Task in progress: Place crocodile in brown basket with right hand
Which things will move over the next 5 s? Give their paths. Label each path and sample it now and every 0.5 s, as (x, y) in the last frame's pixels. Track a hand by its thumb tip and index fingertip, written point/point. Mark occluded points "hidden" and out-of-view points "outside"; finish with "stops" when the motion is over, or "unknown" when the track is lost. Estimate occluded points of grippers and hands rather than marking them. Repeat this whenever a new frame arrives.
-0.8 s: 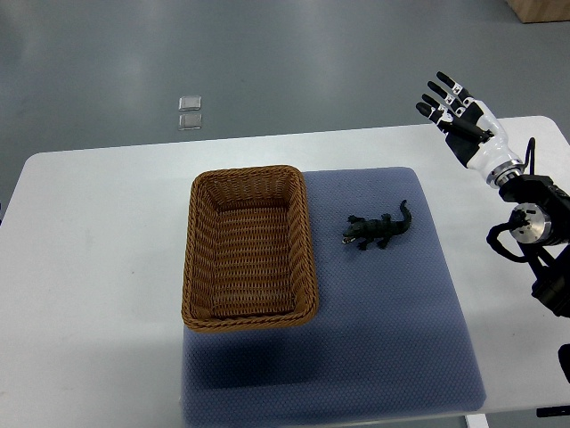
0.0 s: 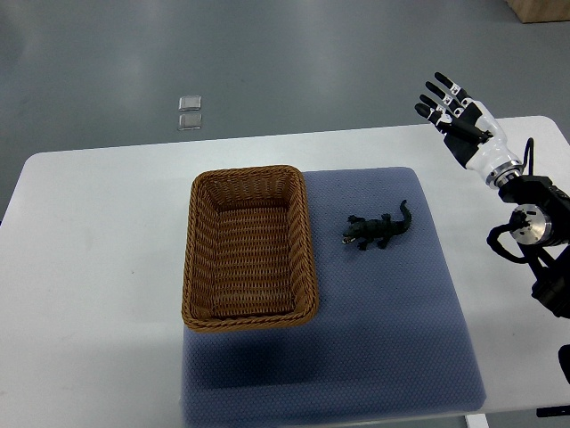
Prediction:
white and black robot hand: (487, 136)/(436, 75) (489, 133)/(436, 72) (488, 130)/(432, 69) (462, 140)/(411, 78) (402, 168)/(368, 106) (392, 201)/(347, 151) (402, 228)/(346, 190) (404, 239)/(348, 207) (405, 244)/(348, 215) (404, 247)/(349, 221) (401, 240)/(352, 221)

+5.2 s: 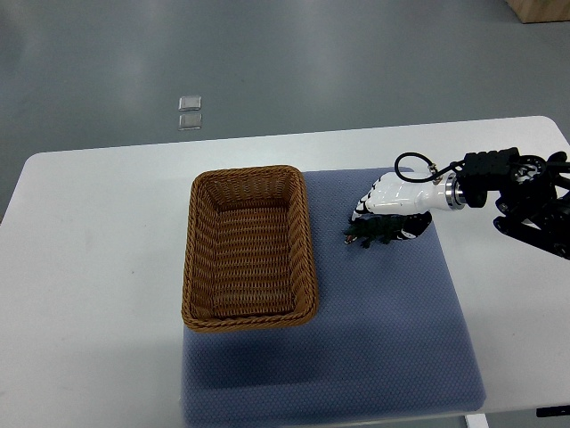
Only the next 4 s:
toy crocodile: (379, 228) (372, 216) (347, 210) (296, 218) (254, 227) (247, 241) stops
white and black robot hand: (398, 235)/(353, 220) (392, 222)/(348, 209) (368, 217)/(322, 203) (319, 223)/(270, 210) (281, 227)/(229, 212) (290, 221)/(235, 193) (323, 161)/(298, 108) (372, 119)/(384, 65) (395, 118)/(412, 75)

